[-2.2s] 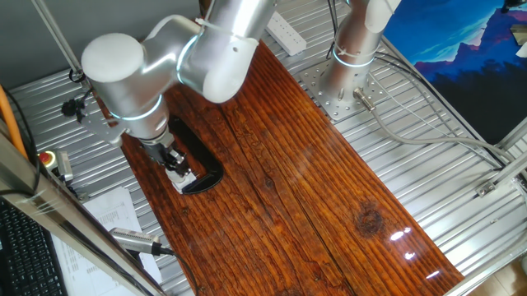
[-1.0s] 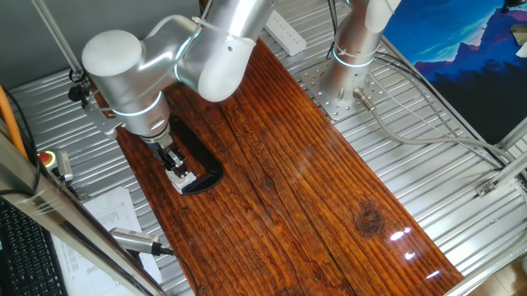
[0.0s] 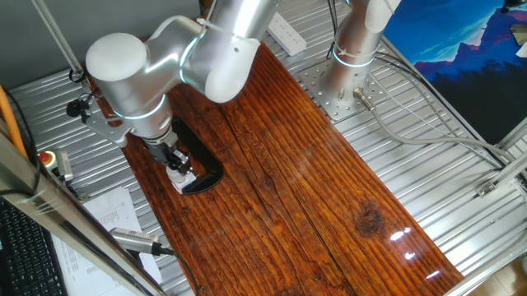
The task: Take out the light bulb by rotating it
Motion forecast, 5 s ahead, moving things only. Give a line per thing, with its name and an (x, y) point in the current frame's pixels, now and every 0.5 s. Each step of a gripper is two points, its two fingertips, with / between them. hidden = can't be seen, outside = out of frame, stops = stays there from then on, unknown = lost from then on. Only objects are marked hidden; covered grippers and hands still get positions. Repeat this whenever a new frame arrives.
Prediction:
white light bulb: (176, 172) (175, 172) (175, 171) (176, 177) (175, 180) (174, 186) (173, 191) (171, 196) (169, 200) (169, 204) (168, 207)
gripper: (183, 171)/(170, 164) (183, 169)/(169, 163) (184, 167)/(170, 161) (184, 174)/(171, 167) (183, 177)/(170, 170) (180, 184)/(168, 177) (181, 187)/(168, 180) (178, 190)/(165, 184) (175, 200)/(163, 193) (176, 203)/(164, 196) (176, 206)/(164, 198)

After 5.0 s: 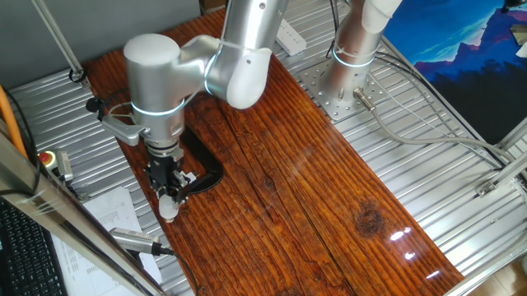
white light bulb: (168, 207) (168, 209) (179, 211) (181, 208) (175, 209) (174, 215) stops
gripper: (176, 206)/(164, 198) (177, 207)/(164, 199) (177, 207)/(164, 199) (181, 209)/(159, 196) (181, 209)/(159, 195) (178, 207)/(161, 196) (173, 197)/(164, 188) (160, 168)/(159, 167) stops

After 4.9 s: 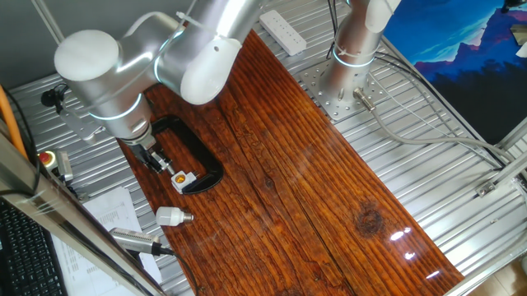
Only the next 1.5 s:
gripper: (160, 169)/(159, 168) (160, 167)/(160, 167) (170, 138)/(170, 138) (168, 140)/(168, 140)

